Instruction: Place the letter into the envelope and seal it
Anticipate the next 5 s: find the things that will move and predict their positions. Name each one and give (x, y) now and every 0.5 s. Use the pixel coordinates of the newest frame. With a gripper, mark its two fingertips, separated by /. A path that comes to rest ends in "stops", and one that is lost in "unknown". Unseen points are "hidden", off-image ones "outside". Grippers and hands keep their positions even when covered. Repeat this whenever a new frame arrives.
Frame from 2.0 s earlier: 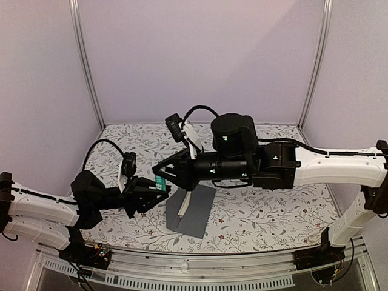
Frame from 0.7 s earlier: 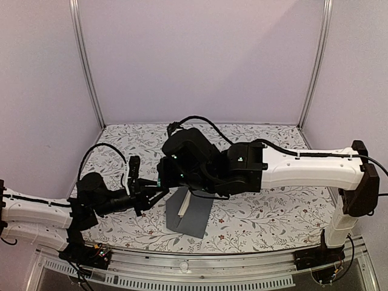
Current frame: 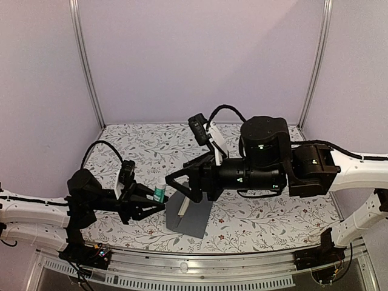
green and white glue stick: (159, 192) (157, 207) (165, 209) (169, 209) (170, 205) (170, 202) (172, 203) (177, 204) (202, 184) (210, 186) (207, 188)
robot's left gripper: (167, 200)/(165, 205) (165, 211)/(161, 217) (172, 211)/(169, 216) (174, 212)/(171, 217) (174, 211)/(172, 216) (175, 210)/(173, 215) (175, 210)/(173, 215) (177, 206)/(174, 216) (178, 192)/(179, 199) (190, 190)/(190, 190) (190, 196)/(190, 196)
robot's right gripper: (166, 180)/(183, 168) (154, 199)/(166, 182) (157, 214)/(167, 200) (162, 217)/(170, 207) (164, 208)/(171, 202) (163, 205)/(169, 199) (165, 206)/(169, 201) (168, 205)/(173, 201) (200, 180)/(206, 177) (206, 184)/(211, 182) (203, 185)/(208, 183)

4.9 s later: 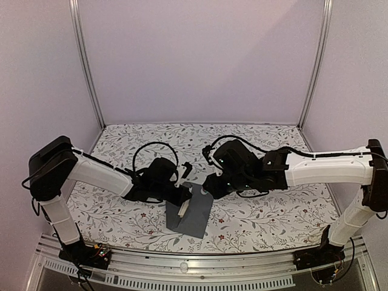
green and white glue stick: (209, 187) (201, 191) (199, 193) (199, 197) (197, 198) (199, 194) (198, 200) (200, 195) (198, 197) (197, 202) (196, 196)
robot's right gripper: (205, 185)/(210, 183) (197, 189)/(202, 187) (196, 192)/(201, 191) (195, 197)/(200, 196) (194, 199)/(198, 198) (197, 192)/(201, 190) (193, 205)/(197, 203) (197, 197)/(202, 196) (194, 195)/(199, 194) (192, 205)/(197, 203) (194, 194)/(198, 192)

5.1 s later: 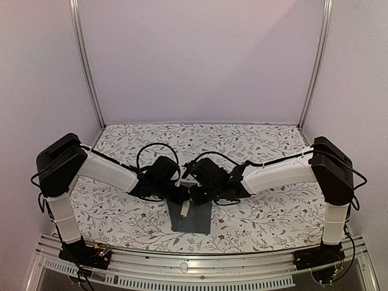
green and white glue stick: (195, 195) (195, 205) hidden hidden hidden hidden hidden hidden hidden hidden hidden
robot's right gripper: (193, 194)/(198, 192) (191, 205)/(196, 203) (193, 199)/(198, 197) (194, 198)/(198, 196) (192, 192)/(197, 191) (194, 187)/(199, 186) (193, 202)/(198, 200) (194, 201)/(199, 199) (194, 189)/(199, 188) (194, 198)/(199, 196) (194, 205)/(199, 203)

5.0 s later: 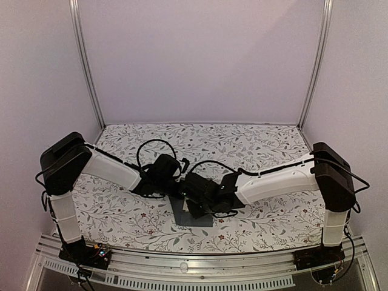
green and white glue stick: hidden hidden hidden (210, 179) (227, 181) (231, 183) (231, 191) (232, 191) (239, 186) (250, 175) (255, 169)
robot's left gripper: (187, 190)/(187, 190) (187, 190)/(187, 190) (185, 191)/(186, 191) (181, 182)/(193, 188) (183, 213)/(200, 226) (170, 258)/(186, 274) (175, 263)/(185, 272) (184, 264)/(188, 268) (199, 244)/(204, 247) (222, 203)/(225, 205) (224, 202)/(228, 204)
robot's right gripper: (195, 205)/(200, 203) (196, 194)/(201, 192) (195, 187)/(200, 185) (203, 175)/(208, 173) (223, 179)/(228, 177) (225, 183)/(230, 181) (224, 190)/(229, 188) (226, 190)/(230, 189) (233, 182)/(238, 180) (248, 167)/(253, 166) (250, 171)/(255, 169)

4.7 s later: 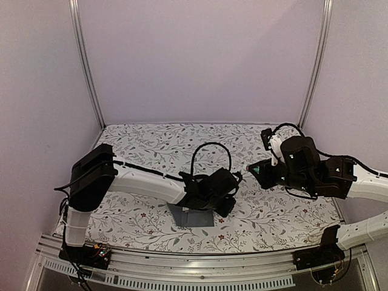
green and white glue stick: (256, 169) (255, 168) (254, 167) (244, 171) (236, 183) (233, 191) (229, 193) (228, 191) (227, 188) (228, 185) (230, 184)
robot's left gripper: (227, 201)/(230, 203) (222, 200)/(229, 205) (212, 195)/(226, 206) (178, 177)/(199, 191) (148, 166)/(169, 173) (136, 163)/(157, 167) (137, 162)/(157, 167) (137, 162)/(158, 167) (138, 162)/(158, 167) (138, 163)/(159, 168) (162, 172)/(179, 178)
robot's right gripper: (251, 167)/(256, 166) (250, 175)/(254, 173) (248, 166)/(252, 165) (238, 166)/(243, 165) (232, 188)/(237, 187) (229, 194)/(233, 193) (226, 195)/(231, 194) (226, 193)/(230, 192) (226, 191)/(231, 190) (226, 187)/(231, 186) (240, 178)/(245, 177)

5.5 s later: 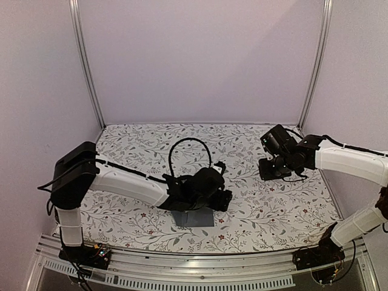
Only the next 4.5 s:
green and white glue stick: hidden hidden hidden hidden (263, 173) (248, 182) (225, 187) (207, 189) (202, 191) (199, 192)
white glue cap: hidden hidden hidden hidden hidden (201, 199) (191, 199) (181, 200) stops
robot's left gripper: (212, 190)/(231, 197) (218, 195)/(232, 199) (220, 199)/(227, 201) (217, 202)/(222, 204) (217, 199)/(221, 202) (204, 203)/(206, 208) (187, 199)/(187, 205) (181, 198)/(180, 205) stops
robot's right gripper: (262, 172)/(267, 172) (267, 172)/(272, 172) (268, 171)/(273, 171) (265, 172)/(270, 171) (262, 172)/(267, 172) (242, 181)/(245, 180) (217, 195)/(219, 193) (201, 189)/(202, 187) (196, 194)/(197, 192) (194, 193)/(196, 191)

